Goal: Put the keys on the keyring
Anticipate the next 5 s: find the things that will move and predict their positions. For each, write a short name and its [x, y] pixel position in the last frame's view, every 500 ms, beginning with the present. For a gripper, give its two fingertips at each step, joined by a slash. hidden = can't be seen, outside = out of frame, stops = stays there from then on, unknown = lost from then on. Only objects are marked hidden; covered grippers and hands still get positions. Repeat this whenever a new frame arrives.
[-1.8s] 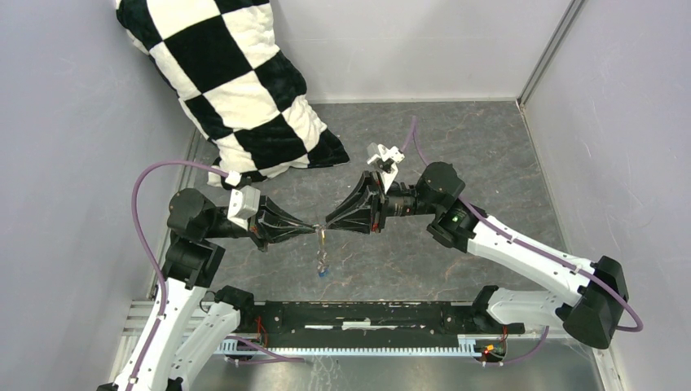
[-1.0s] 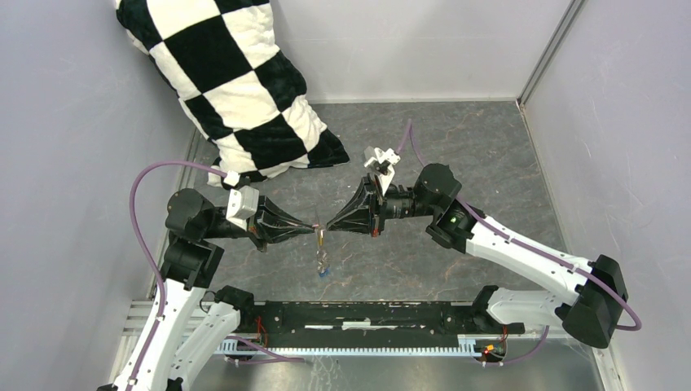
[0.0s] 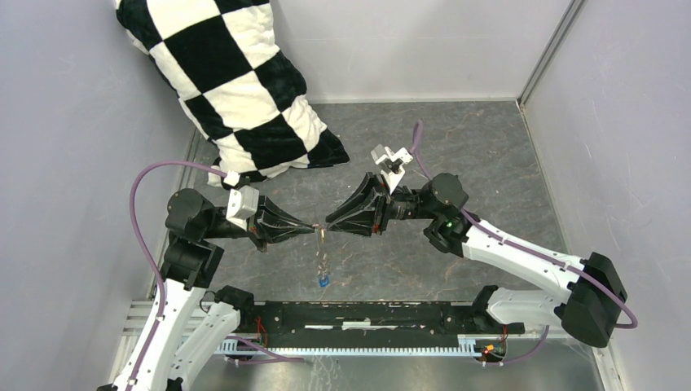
robot's left gripper: [315, 227]/[315, 227] [314, 227]/[314, 227] [314, 227]/[314, 227] [314, 227]/[314, 227] [314, 227]/[314, 227] [315, 226]/[315, 226] [315, 226]/[315, 226] [315, 217]/[316, 233] [318, 213]/[319, 225] [318, 218]/[318, 223] [316, 224]/[316, 225]
robot's right gripper: [328, 224]/[326, 218] [325, 222]/[325, 220] [327, 224]/[327, 224] [324, 230]/[324, 230] [334, 210]/[334, 196] [322, 221]/[321, 213] [319, 221]/[319, 221] [325, 217]/[325, 217] [322, 217]/[322, 217] [319, 220]/[319, 220] [318, 222]/[318, 222]

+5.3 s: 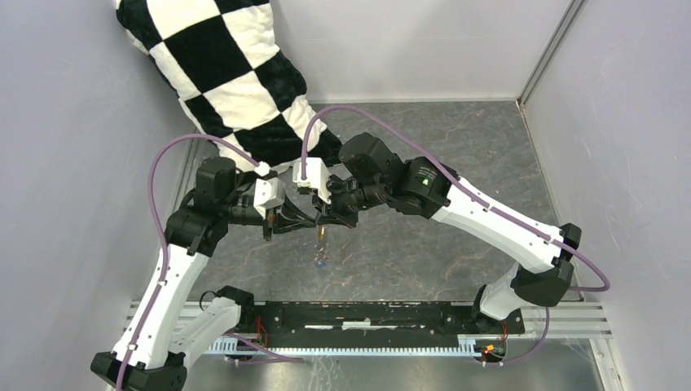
robot's right gripper: [316, 222]/[316, 222] [328, 218]/[331, 203] [335, 221]/[339, 205] [330, 219]/[331, 208] [327, 216]/[327, 216] [327, 220]/[327, 220] [322, 226]/[322, 224] [327, 214]/[328, 204] [326, 216]/[326, 205] [323, 220]/[323, 211] [321, 217]/[321, 217]

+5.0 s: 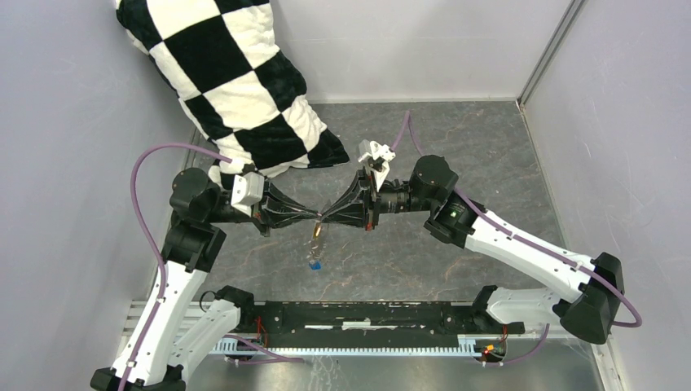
metal keyring plate with blue and yellow keys: [318, 232] [330, 234] [337, 232] [327, 235] [326, 238] [328, 235] [326, 239] [328, 233] [336, 222] stops
robot's left gripper: [318, 215]/[318, 215] [319, 207]/[319, 221] [322, 209]/[321, 225] [324, 216]/[324, 219] [323, 221]/[322, 226] [323, 220]/[322, 223] [322, 224]/[322, 224] [324, 223]/[324, 223] [328, 204]/[328, 204] stops
robot's right gripper: [321, 217]/[321, 217] [334, 211]/[334, 211] [334, 216]/[334, 216] [325, 218]/[325, 218] [324, 221]/[324, 221] [323, 221]/[323, 221] [323, 224]/[323, 224] [331, 223]/[334, 211] [342, 220]/[346, 202] [343, 213]/[342, 196] [339, 211]/[337, 199]

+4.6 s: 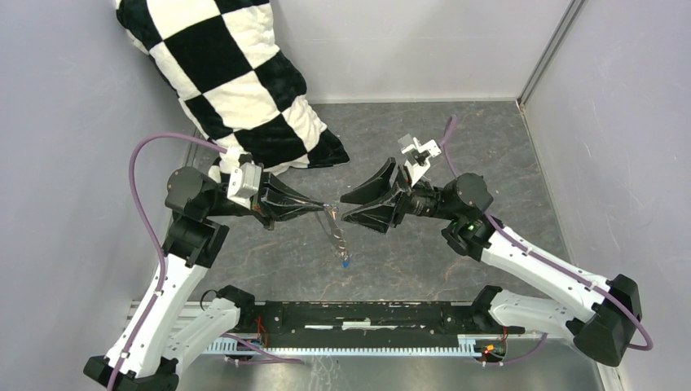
robot's right gripper: [342, 214]/[341, 197] [338, 211]/[337, 199] [335, 207]/[335, 205] [335, 208]/[335, 208] [332, 212]/[332, 212] [326, 217]/[326, 217] [335, 207]/[334, 197] [332, 207]/[332, 201] [330, 203]/[330, 203] [330, 201]/[330, 201] [327, 209]/[327, 209]

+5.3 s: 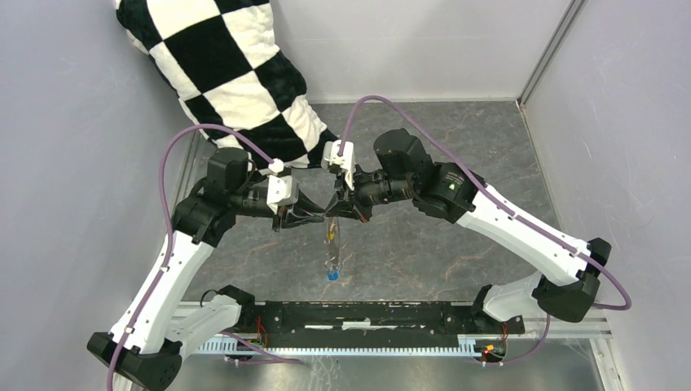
metal keyring plate with blue and yellow keys: [333, 235] [328, 234] [328, 235] [327, 238] [329, 229] [332, 216] [332, 209] [330, 220] [330, 211] [326, 216] [329, 218]
robot's left gripper: [324, 213]/[324, 219] [324, 218]/[324, 220] [323, 222]/[323, 222] [324, 219]/[324, 219] [327, 204]/[327, 204] stops
robot's right gripper: [326, 213]/[326, 213] [321, 216]/[321, 216] [321, 218]/[321, 218] [333, 210]/[337, 192] [341, 219]/[343, 203] [343, 209]/[343, 194] [336, 203]/[336, 194] [334, 201]/[334, 194] [333, 199]/[333, 199] [330, 203]/[330, 203] [329, 206]/[329, 202]

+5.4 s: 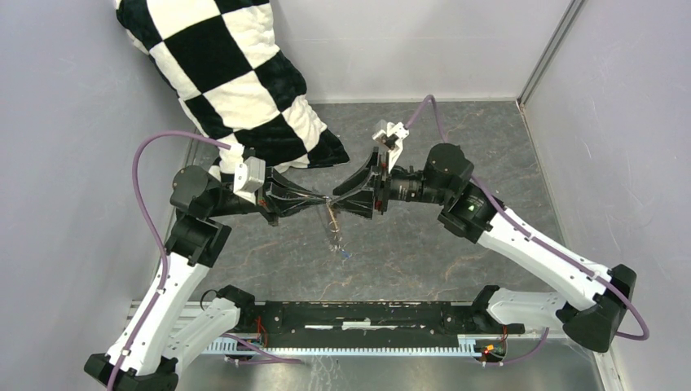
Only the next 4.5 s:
metal keyring plate with blue and yellow keys: [331, 219] [332, 219] [331, 219] [330, 221] [329, 224] [326, 229] [330, 235] [335, 241] stops
robot's left gripper: [326, 198]/[326, 198] [327, 199]/[327, 199] [328, 200]/[328, 200] [328, 197]/[329, 213] [325, 199]/[327, 226] [309, 184]/[321, 211] [289, 172]/[307, 191] [285, 171]/[305, 186] [253, 183]/[275, 187] [252, 190]/[276, 193]
robot's right gripper: [331, 203]/[333, 192] [332, 202]/[334, 187] [328, 196]/[328, 196] [338, 192]/[338, 192] [334, 198]/[334, 198] [325, 210]/[325, 210] [338, 221]/[338, 221] [375, 240]/[392, 219] [444, 202]/[474, 200] [474, 208]/[504, 213]

